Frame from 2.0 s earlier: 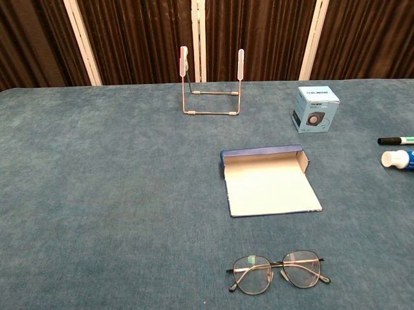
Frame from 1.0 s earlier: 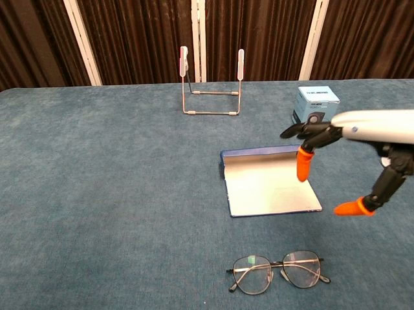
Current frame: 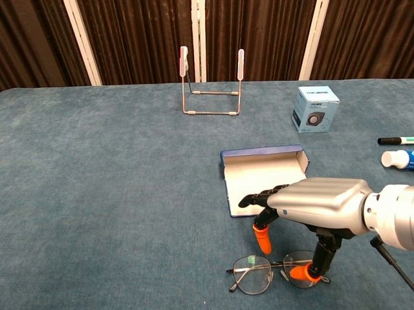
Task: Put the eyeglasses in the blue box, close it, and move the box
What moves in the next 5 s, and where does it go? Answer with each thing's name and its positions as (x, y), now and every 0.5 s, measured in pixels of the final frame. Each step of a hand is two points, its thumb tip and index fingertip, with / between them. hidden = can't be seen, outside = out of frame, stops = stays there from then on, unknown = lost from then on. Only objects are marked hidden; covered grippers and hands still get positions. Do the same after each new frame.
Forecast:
black wire-frame eyeglasses: (278, 272) (278, 273) (279, 272) (276, 260) (269, 228) (263, 188) (259, 165) (261, 169) (263, 172) (263, 172) (264, 166)
right robot hand: (290, 274)/(268, 253) (296, 279)/(278, 260) (295, 278)/(286, 265) (288, 260)/(284, 254) (279, 220)/(277, 219) (273, 183)/(271, 181) (266, 162)/(266, 160) (269, 161)/(256, 141) (270, 176)/(241, 130) (268, 181)/(241, 133) (268, 169)/(247, 123)

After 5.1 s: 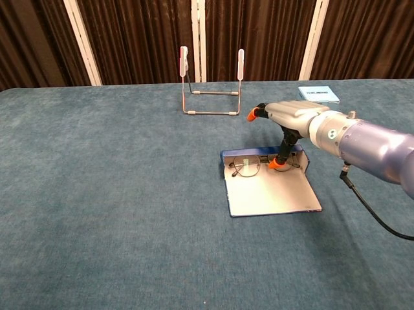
black wire-frame eyeglasses: (265, 164) (265, 164) (265, 164) (265, 164) (265, 164) (265, 164) (263, 162) (260, 155) (258, 152) (256, 157) (252, 171)
dark blue glasses box: (269, 180) (269, 180) (269, 180) (269, 180) (269, 180) (268, 180) (268, 178) (265, 167) (262, 161) (257, 159) (252, 171)
right robot hand: (268, 166)/(248, 120) (270, 172)/(240, 119) (289, 203)/(249, 150) (284, 212)/(246, 164) (276, 216)/(241, 174) (277, 216)/(247, 178) (276, 214)/(250, 185) (274, 196)/(256, 184) (268, 180)/(253, 171) (259, 163)/(249, 156) (260, 170)/(254, 165)

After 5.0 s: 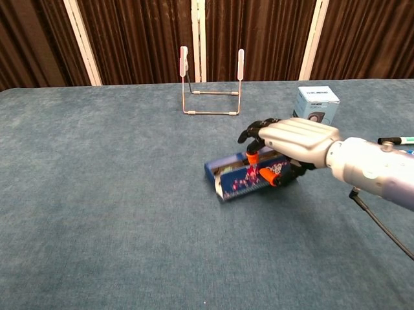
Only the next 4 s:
black wire-frame eyeglasses: (252, 171) (252, 201) hidden hidden hidden hidden hidden hidden hidden
dark blue glasses box: (252, 171) (257, 197) (248, 200) (239, 203) (239, 203) (239, 203) (243, 203) (248, 203) (248, 203)
right robot hand: (260, 170)/(254, 165) (267, 181)/(259, 179) (247, 179)/(240, 177) (239, 187)/(222, 172) (251, 204)/(195, 142) (260, 222)/(206, 180) (258, 223)/(217, 199) (279, 198)/(232, 157) (307, 167)/(246, 98)

